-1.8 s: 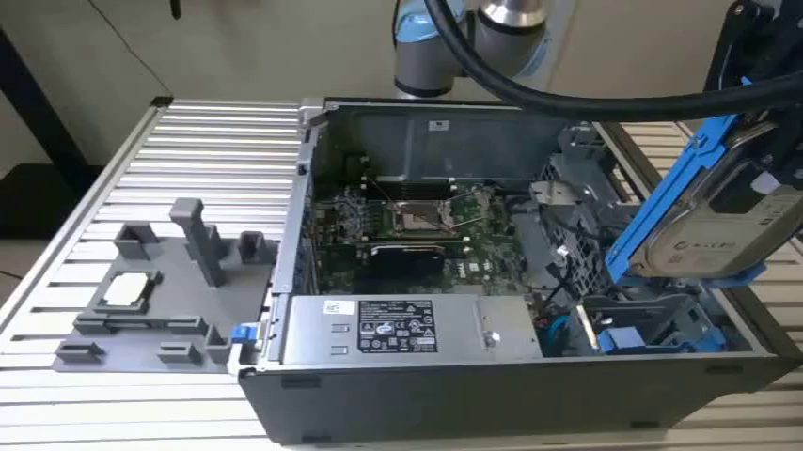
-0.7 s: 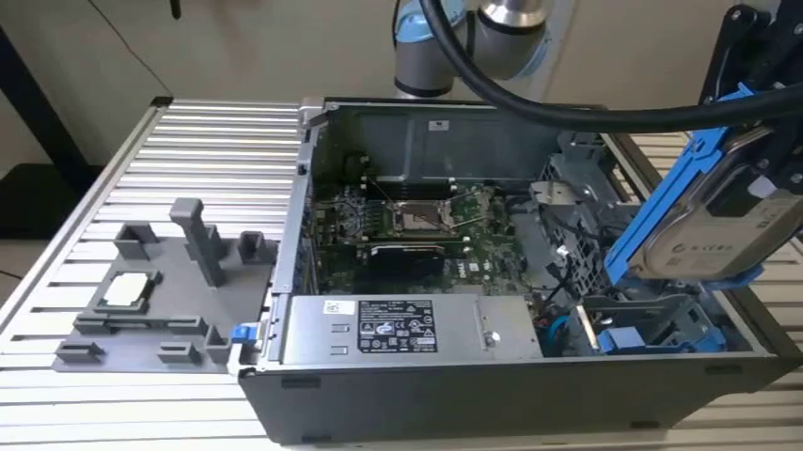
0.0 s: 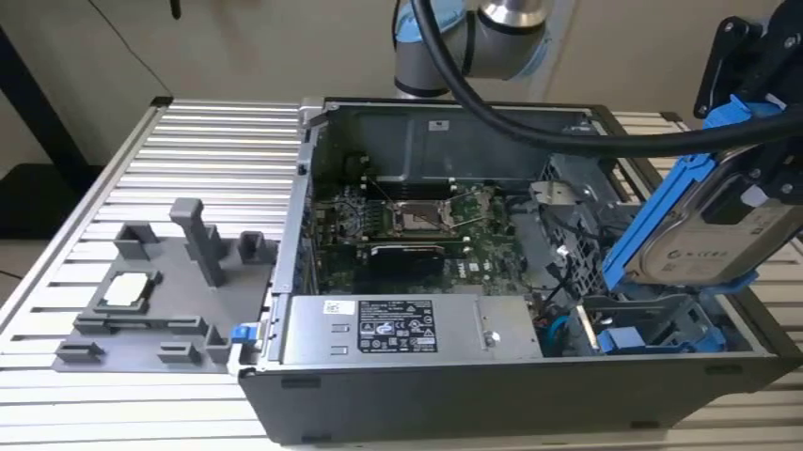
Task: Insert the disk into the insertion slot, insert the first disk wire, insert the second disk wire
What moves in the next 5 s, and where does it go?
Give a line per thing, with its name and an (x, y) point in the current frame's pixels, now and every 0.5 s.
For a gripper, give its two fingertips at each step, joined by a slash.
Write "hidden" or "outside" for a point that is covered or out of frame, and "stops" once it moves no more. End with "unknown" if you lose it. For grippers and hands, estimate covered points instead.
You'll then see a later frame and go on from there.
hard disk in blue caddy: (718, 212) (714, 216) (710, 221) (706, 225) (702, 230) (700, 232) (698, 235) (696, 237) (692, 241) (686, 247) (683, 251)
gripper: (696, 195)/(716, 219) (692, 201)/(712, 225) (689, 207)/(708, 230) (686, 212)/(705, 236) (684, 217)/(703, 241) (681, 221)/(699, 245) (681, 222)/(699, 246) (679, 224)/(697, 248) (676, 229)/(693, 252) (670, 236)/(687, 259) (667, 241)/(684, 264)

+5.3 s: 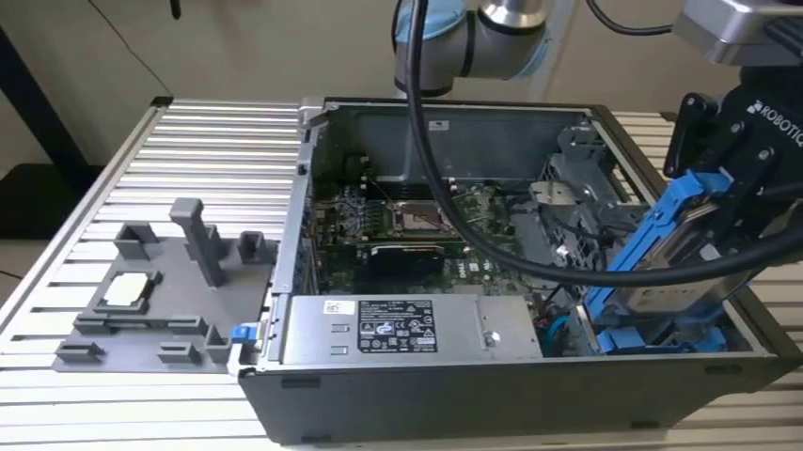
hard disk in blue caddy: (681, 253) (679, 255) (676, 259) (673, 263) (670, 267) (667, 271) (664, 276) (661, 280) (658, 284) (655, 288) (647, 301)
gripper: (666, 241)/(682, 264) (664, 239)/(679, 262) (661, 243)/(676, 266) (661, 247)/(675, 270) (662, 251)/(676, 274) (662, 255)/(676, 278) (658, 259)/(672, 282) (653, 265)/(666, 289) (648, 272)/(660, 295) stops

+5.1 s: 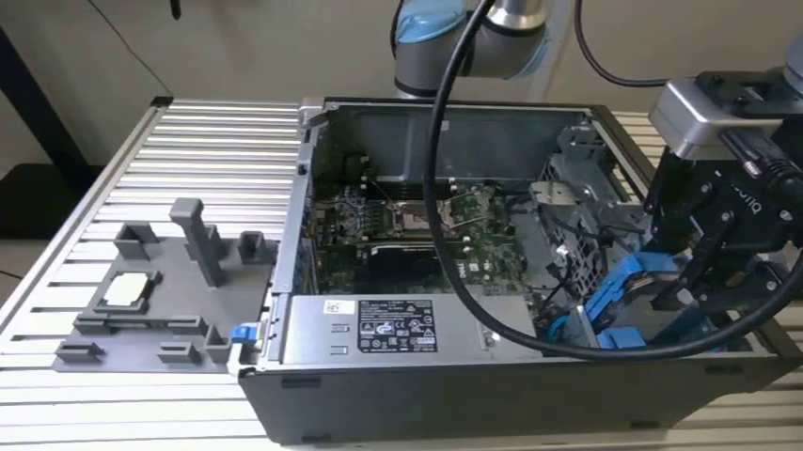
hard disk in blue caddy: (645, 303) (637, 326) stops
gripper: (645, 269)/(662, 300) (644, 265)/(665, 302) (656, 250)/(679, 287) (663, 241)/(687, 279) (663, 236)/(686, 274) (667, 230)/(689, 268) (671, 229)/(695, 267) stops

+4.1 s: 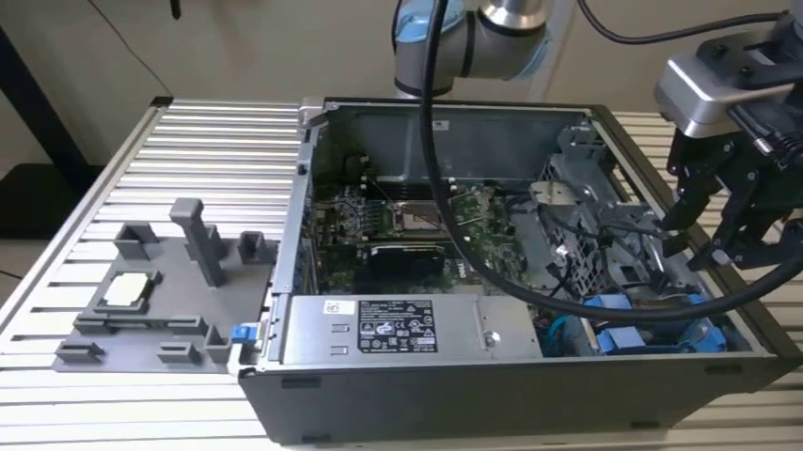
gripper: (674, 226)/(699, 262) (674, 225)/(698, 261) (671, 225)/(696, 261) (666, 223)/(690, 258) (664, 223)/(688, 257) (661, 224)/(684, 257) (661, 224)/(684, 257) (661, 225)/(684, 257) (667, 234)/(677, 248) stops

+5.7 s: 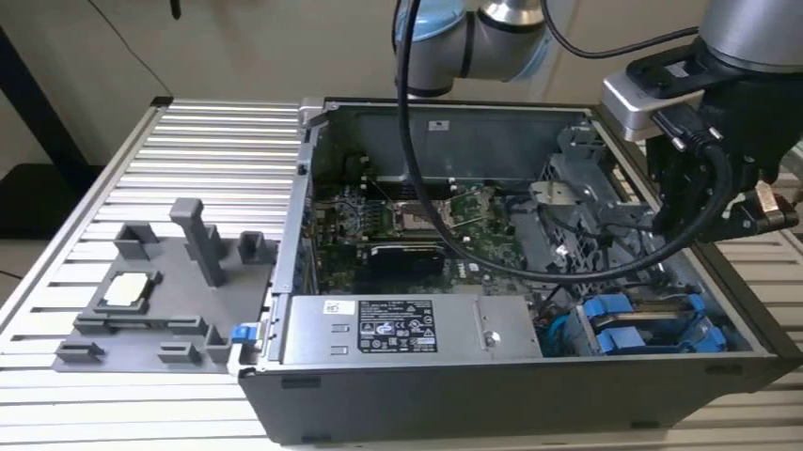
gripper: (664, 229)/(676, 244) (668, 233)/(681, 248) (668, 233)/(681, 248) (672, 237)/(678, 244) (673, 240)/(680, 248) (680, 253)/(687, 261) (688, 267)/(695, 276) (689, 271)/(696, 280) (682, 261)/(688, 270) stops

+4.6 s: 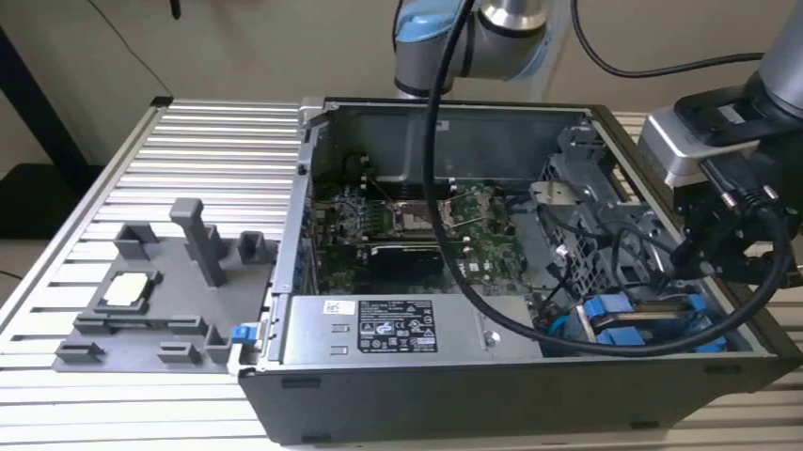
gripper: (684, 262)/(690, 271) (686, 263)/(692, 272) (686, 266)/(692, 275) (684, 273)/(689, 282) (683, 276)/(688, 285) (679, 274)/(684, 283) (678, 274)/(683, 283) (678, 275)/(683, 284) (676, 279)/(681, 288) stops

